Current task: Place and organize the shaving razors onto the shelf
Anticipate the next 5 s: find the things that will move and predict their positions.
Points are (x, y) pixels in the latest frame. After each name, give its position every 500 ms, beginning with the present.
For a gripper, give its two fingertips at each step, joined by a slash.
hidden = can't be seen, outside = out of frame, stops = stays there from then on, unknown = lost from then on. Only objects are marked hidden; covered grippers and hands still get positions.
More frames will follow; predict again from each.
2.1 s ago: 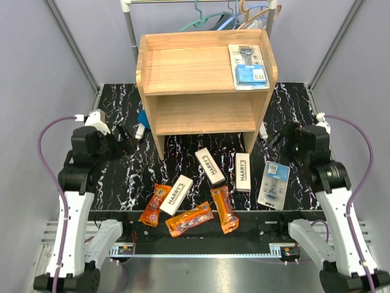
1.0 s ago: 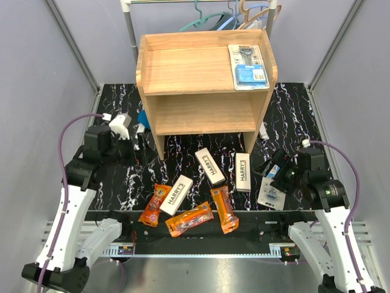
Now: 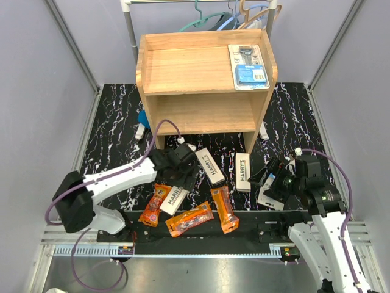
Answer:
white Harry's razor box: (176, 195) (176, 195) (176, 195) (179, 191) (185, 184) (186, 183) (183, 189) (179, 189) (183, 187) (186, 188) (186, 189)
robot's left gripper: (171, 181)/(191, 189) (173, 184)/(192, 191) (179, 187)/(188, 191) (179, 186)/(188, 190) (187, 169)/(198, 172) (186, 168)/(196, 168) (178, 181)/(187, 177) (172, 183)/(180, 176) (176, 180)/(183, 173) (180, 182)/(187, 175) (180, 182)/(186, 175)
robot's right gripper: (249, 180)/(263, 192) (249, 182)/(262, 194) (248, 183)/(262, 195) (248, 184)/(262, 196) (249, 174)/(264, 185) (231, 179)/(248, 187) (201, 188)/(220, 191) (182, 201)/(201, 202) (186, 202)/(200, 203) (190, 201)/(199, 202) (191, 203)/(194, 203)

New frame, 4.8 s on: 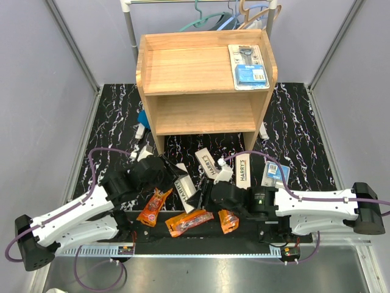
white Harry's razor box: (185, 188) (186, 190) (187, 190) (187, 189) (184, 181) (180, 151) (175, 123) (169, 109) (166, 106) (167, 108) (171, 111)
robot's left gripper: (180, 181)/(186, 174) (180, 182)/(187, 175) (172, 182)/(187, 169) (140, 167)/(162, 158) (114, 167)/(134, 154) (119, 172)/(141, 161) (120, 177)/(142, 166) (121, 179)/(142, 168) (121, 181)/(142, 170) stops
robot's right gripper: (188, 201)/(197, 202) (192, 203)/(194, 203) (194, 203)/(196, 203) (194, 203)/(196, 203) (188, 196)/(191, 196) (184, 162)/(186, 163) (181, 137)/(183, 138) (172, 124)/(174, 126) (166, 118)/(169, 121) (162, 115)/(170, 123) (169, 117)/(180, 127)

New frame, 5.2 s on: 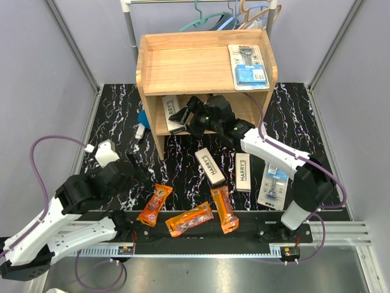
white Harry's razor box: (172, 112) (172, 112) (174, 112) (174, 112) (174, 111) (167, 110) (165, 110) stops
robot's left gripper: (125, 180)/(147, 171) (129, 179)/(151, 171) (132, 179)/(153, 171) (133, 179)/(154, 171) (134, 180)/(155, 171) (134, 180)/(155, 172) (134, 180)/(155, 172) (134, 180)/(155, 172) (136, 182)/(158, 175) (141, 183)/(162, 177) (143, 183)/(164, 178)
robot's right gripper: (170, 118)/(182, 128) (168, 121)/(182, 129) (174, 121)/(189, 128) (177, 120)/(193, 126) (175, 114)/(189, 120) (166, 113)/(177, 117) (161, 113)/(172, 117) (170, 116)/(182, 122) (179, 141)/(192, 144) (198, 175)/(212, 176) (209, 178)/(225, 181)

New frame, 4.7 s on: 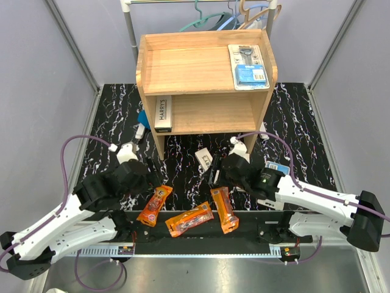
white Harry's razor box: (243, 172) (243, 172) (243, 172) (241, 171) (240, 168) (241, 168) (234, 165) (207, 171) (203, 175) (200, 177) (199, 174)
robot's left gripper: (142, 183)/(163, 177) (144, 184)/(164, 178) (145, 185)/(166, 180) (146, 185)/(166, 180) (146, 185)/(166, 180) (146, 186)/(167, 181) (152, 183)/(172, 179) (186, 180)/(198, 182) (198, 177)/(205, 179) (197, 173)/(200, 174) (195, 171)/(197, 171)
robot's right gripper: (204, 175)/(219, 177) (218, 181)/(236, 185) (237, 181)/(258, 189) (234, 180)/(253, 188) (235, 183)/(250, 188) (238, 184)/(244, 186) (235, 182)/(240, 184) (215, 191)/(218, 191) (210, 189)/(212, 190) (212, 196)/(213, 197) (215, 190)/(218, 191)

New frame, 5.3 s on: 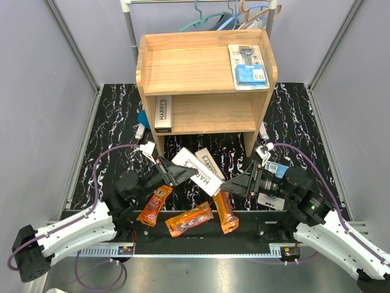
white Harry's razor box: (197, 172) (199, 168) (199, 166) (201, 165) (203, 166) (205, 167) (205, 165) (199, 147) (196, 124) (193, 110) (186, 108)
robot's left gripper: (196, 170)/(197, 170) (197, 166)/(197, 165) (198, 165)/(197, 164) (200, 164)/(199, 163) (203, 165)/(202, 164) (191, 164)/(196, 159) (138, 181)/(156, 169) (132, 187)/(150, 175) stops
robot's right gripper: (220, 185)/(222, 187) (223, 181)/(226, 185) (221, 178)/(224, 182) (220, 177)/(221, 180) (218, 178)/(219, 179) (220, 180)/(221, 181) (218, 178)/(219, 179) (210, 160)/(212, 162) (203, 133)/(205, 135) (196, 120)/(198, 123) (187, 121)/(190, 124)

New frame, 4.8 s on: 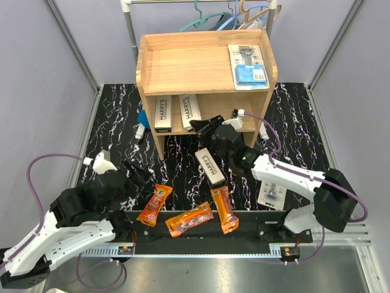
white Harry's razor box: (190, 109) (180, 107) stops
robot's left gripper: (135, 186)/(151, 175) (135, 187)/(151, 175) (135, 187)/(151, 175) (135, 188)/(150, 176) (138, 186)/(154, 175) (152, 185)/(169, 176) stops
robot's right gripper: (192, 122)/(194, 125) (182, 120)/(185, 124) (173, 120)/(180, 129) (171, 129)/(182, 142) (178, 134)/(191, 146) (197, 166)/(217, 170) (209, 176)/(230, 178) (209, 181)/(230, 181) (206, 176)/(226, 177) (208, 176)/(221, 177) (209, 173)/(222, 174)

